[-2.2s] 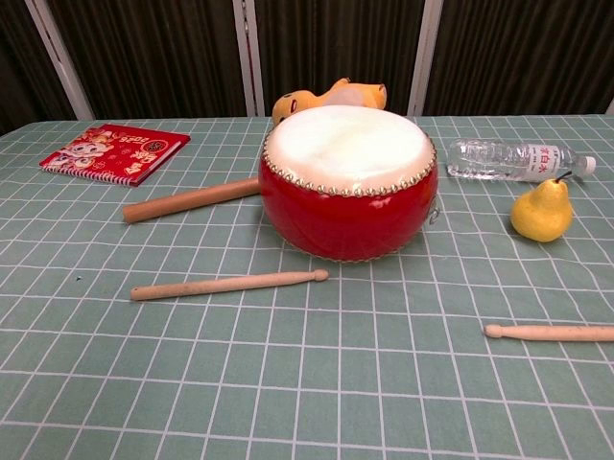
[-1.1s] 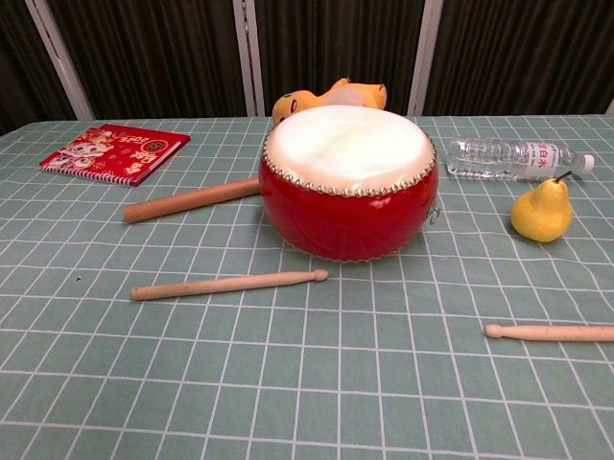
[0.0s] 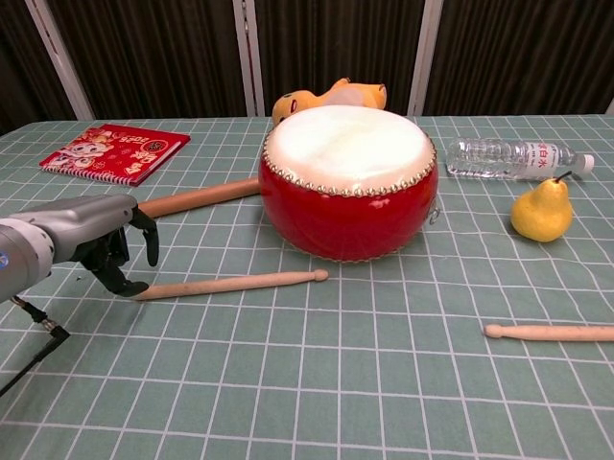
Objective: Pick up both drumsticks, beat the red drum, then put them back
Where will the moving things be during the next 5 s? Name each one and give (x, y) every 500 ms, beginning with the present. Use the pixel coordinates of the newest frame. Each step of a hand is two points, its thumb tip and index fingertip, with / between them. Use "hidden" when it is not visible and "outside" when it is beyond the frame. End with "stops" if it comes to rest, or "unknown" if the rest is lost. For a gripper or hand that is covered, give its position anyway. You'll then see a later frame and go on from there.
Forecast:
wooden drumstick: (229, 285) (228, 284) (209, 260) (159, 182) (128, 157) (121, 160) (125, 161) (130, 158) (157, 131) (222, 78) (235, 94)
wooden drumstick: (593, 333) (593, 333) (593, 333) (593, 333) (593, 333) (593, 333) (593, 330) (588, 311) (573, 237) (590, 175) (599, 168)
left robot hand: (146, 287)/(153, 264) (169, 296)/(173, 278) (148, 271)/(150, 256) (92, 191)/(95, 174) (60, 167)/(64, 150) (54, 170)/(59, 153) (57, 172)/(62, 154) (60, 168)/(65, 151) (83, 141)/(87, 123) (149, 86)/(152, 65) (174, 97)/(179, 81)

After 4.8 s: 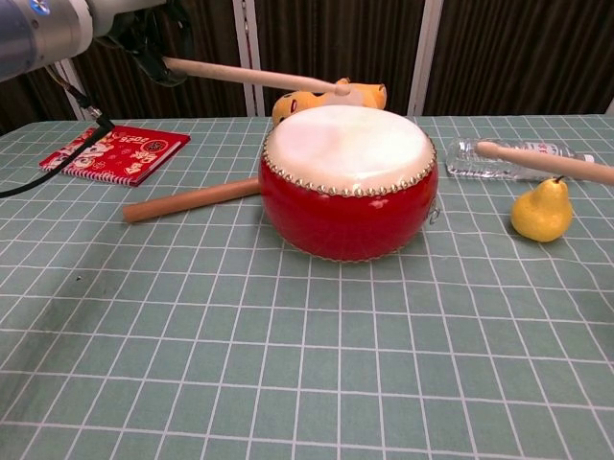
wooden drumstick: (248, 76) (209, 131) hidden hidden hidden (279, 27) (263, 101) (265, 77) hidden hidden hidden
wooden drumstick: (596, 172) (607, 160) (558, 56) (490, 97) (498, 135) (536, 103) (565, 88) (548, 56) (487, 46) (479, 135) (516, 146)
left robot hand: (184, 77)/(188, 59) (153, 137)/(160, 123) outside outside outside (216, 34)/(220, 14) (209, 103)/(215, 84) (208, 77)/(215, 57) outside outside outside
right robot hand: outside outside outside (531, 119)/(530, 101) (556, 142)/(552, 124) outside outside outside (550, 70)/(553, 48) (537, 154)/(533, 133) (538, 129)/(537, 109)

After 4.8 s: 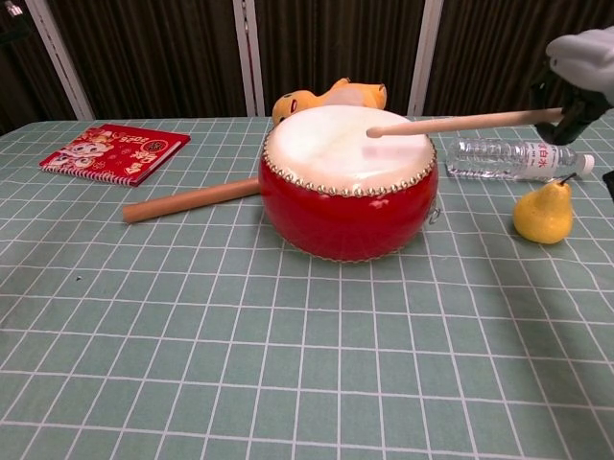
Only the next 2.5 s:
wooden drumstick: hidden (178, 113) (214, 254) (200, 288) (198, 294) (198, 294)
wooden drumstick: (477, 121) (561, 175) (579, 275) (573, 314) (563, 312) (558, 306)
left robot hand: outside (106, 123)/(113, 103) (147, 260)/(153, 244) (119, 287)/(141, 244) (96, 277)/(132, 204) outside

